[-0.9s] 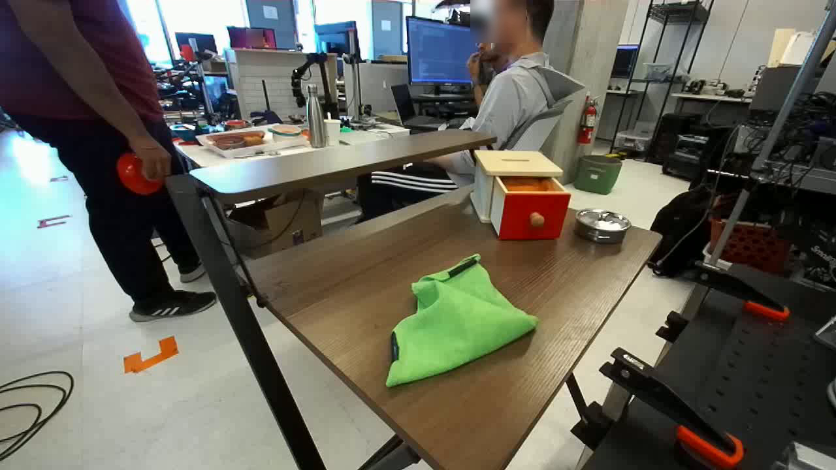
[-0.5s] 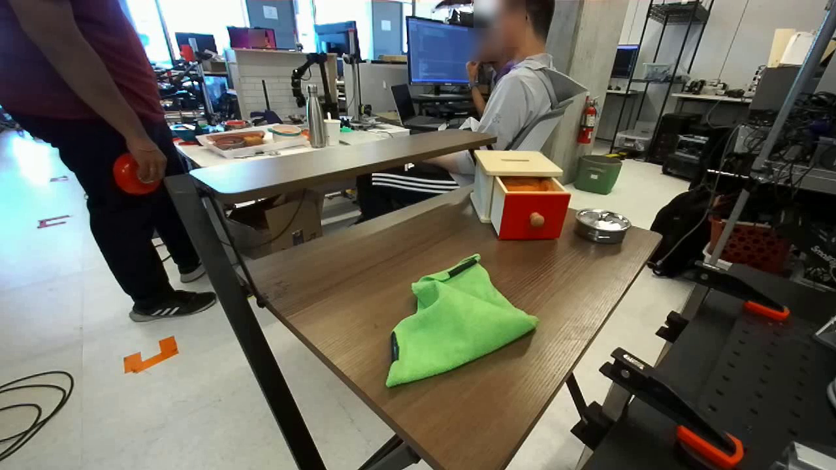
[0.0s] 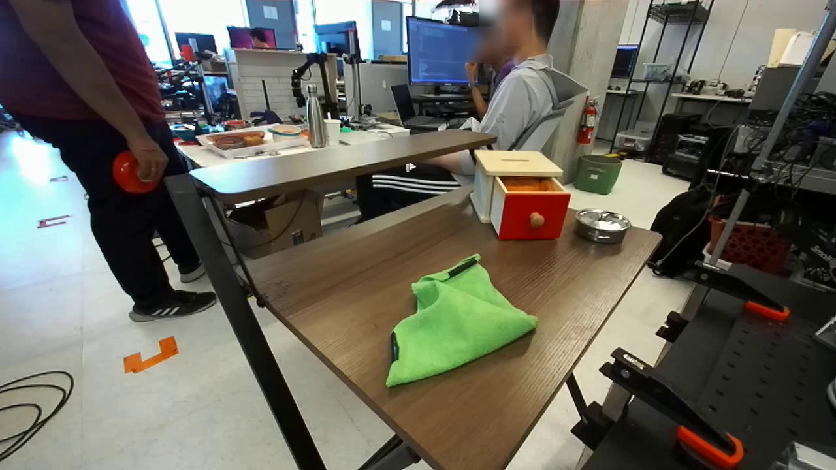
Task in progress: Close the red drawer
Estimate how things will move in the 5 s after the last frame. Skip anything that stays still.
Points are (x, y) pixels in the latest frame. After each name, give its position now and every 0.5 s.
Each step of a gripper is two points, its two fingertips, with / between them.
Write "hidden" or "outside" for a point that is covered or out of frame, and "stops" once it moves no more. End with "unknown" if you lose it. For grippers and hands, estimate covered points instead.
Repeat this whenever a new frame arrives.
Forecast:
red drawer with wooden knob: (529, 206) (529, 206) (529, 206) (529, 206) (529, 206) (529, 206) (529, 206) (527, 206) (525, 203) (522, 198) (518, 193)
gripper: outside outside (735, 43)/(664, 33) (707, 129)/(633, 125) (652, 179)/(588, 178) (601, 199)/(544, 200) (572, 199)/(519, 201) (564, 199)/(514, 202) (560, 199)/(510, 202) (553, 196)/(505, 197) (546, 191)/(500, 191)

